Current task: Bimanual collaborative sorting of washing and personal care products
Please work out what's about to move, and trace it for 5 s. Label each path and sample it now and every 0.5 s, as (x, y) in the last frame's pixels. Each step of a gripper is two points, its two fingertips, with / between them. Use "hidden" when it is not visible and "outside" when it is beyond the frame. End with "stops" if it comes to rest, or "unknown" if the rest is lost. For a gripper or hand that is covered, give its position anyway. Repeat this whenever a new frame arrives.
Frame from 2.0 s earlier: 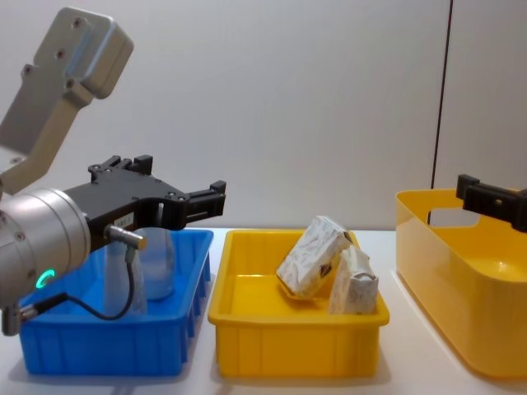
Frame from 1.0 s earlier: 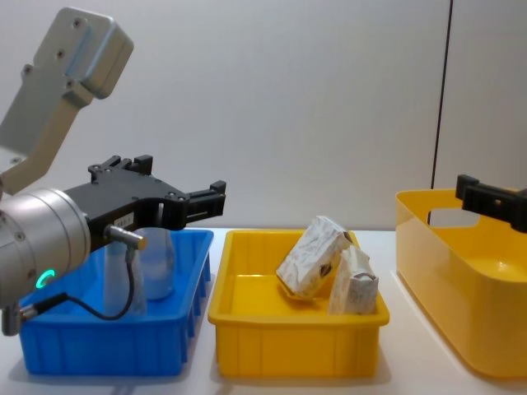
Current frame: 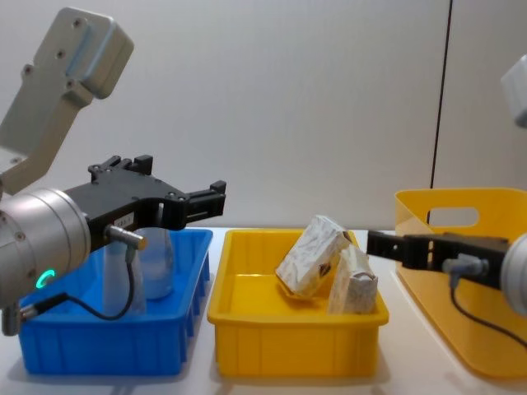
white patterned packet with blue logo: (352, 296) (352, 296) (352, 296) (351, 296) (347, 296) (341, 296) (330, 295) (312, 276) (317, 234) (364, 185) (450, 173)
right gripper: (371, 243)/(447, 244) (340, 257)/(408, 260) (320, 264)/(384, 266) (309, 265)/(372, 266) (301, 266)/(362, 267) (304, 270)/(344, 269) (313, 267)/(330, 266) (312, 241)/(324, 239) (319, 192)/(330, 190) (366, 147)/(378, 144) (444, 137)/(456, 134)

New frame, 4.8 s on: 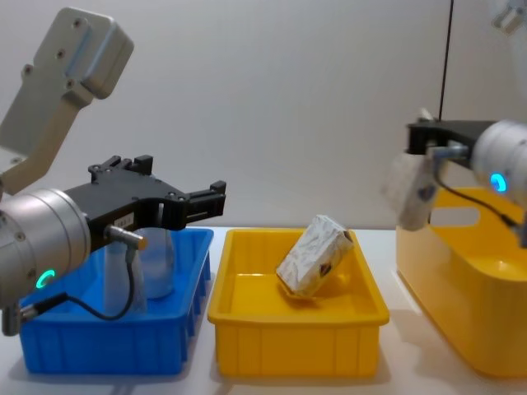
white patterned packet with blue logo: (413, 176) (504, 170) hidden hidden hidden hidden hidden hidden hidden hidden hidden
blue and white cleanser tube: (124, 263) (124, 263) (124, 263) (124, 263) (124, 263) (124, 263) (124, 263) (124, 263) (123, 261) (122, 259) (128, 240)
left gripper: (146, 168)/(219, 197) (146, 168)/(219, 197) (141, 169)/(214, 197) (135, 170)/(209, 198) (130, 171)/(204, 198) (89, 193)/(166, 213) (73, 212)/(150, 227) (82, 231)/(155, 246) (97, 238)/(152, 250) (113, 242)/(146, 250) (128, 226)/(149, 232)
right gripper: (411, 138)/(423, 136) (493, 136)/(506, 132) (486, 134)/(513, 132) (478, 133)/(520, 132) (471, 132)/(525, 132) (466, 127)/(525, 126) stops

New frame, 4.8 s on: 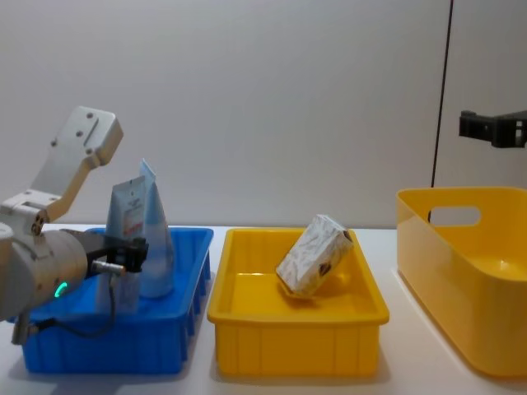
blue and white cleanser tube: (121, 258) (138, 212) (155, 165) (215, 121) (281, 97) (309, 85) (318, 81) stops
white patterned packet with dark logo: (314, 258) (314, 258) (314, 258) (314, 258) (314, 258) (314, 258) (313, 260) (310, 269) (306, 277) stops
left gripper: (122, 244)/(142, 249) (138, 200)/(158, 205) (154, 157)/(174, 161) (217, 117)/(234, 121) (286, 93)/(302, 96) (316, 81)/(331, 84) (324, 77)/(339, 80) stops
right gripper: (464, 124)/(525, 123) (464, 124)/(525, 123) (464, 124)/(525, 123) (464, 124)/(525, 123) (461, 125)/(525, 122) (442, 132)/(515, 121) (412, 150)/(479, 134) (373, 168)/(433, 145) (338, 181)/(392, 153) (316, 180)/(369, 153) (292, 181)/(347, 155)

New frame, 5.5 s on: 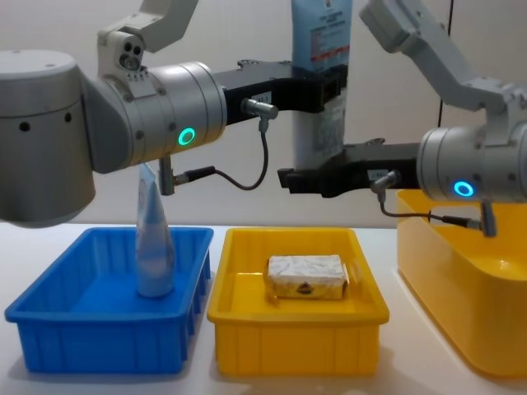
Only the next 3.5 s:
blue and white cleanser tube: (319, 80) (315, 79) (336, 70) (387, 73) (450, 93) (500, 131) (516, 162) (511, 168)
left gripper: (328, 75)/(343, 78) (321, 73)/(349, 79) (301, 69)/(362, 83) (295, 68)/(366, 85) stops
right gripper: (282, 179)/(333, 156) (278, 179)/(328, 156) (293, 167)/(345, 151) (339, 163)/(392, 154) (403, 175)/(453, 169) (458, 206)/(503, 198) (482, 233)/(523, 224) (480, 239)/(521, 230)

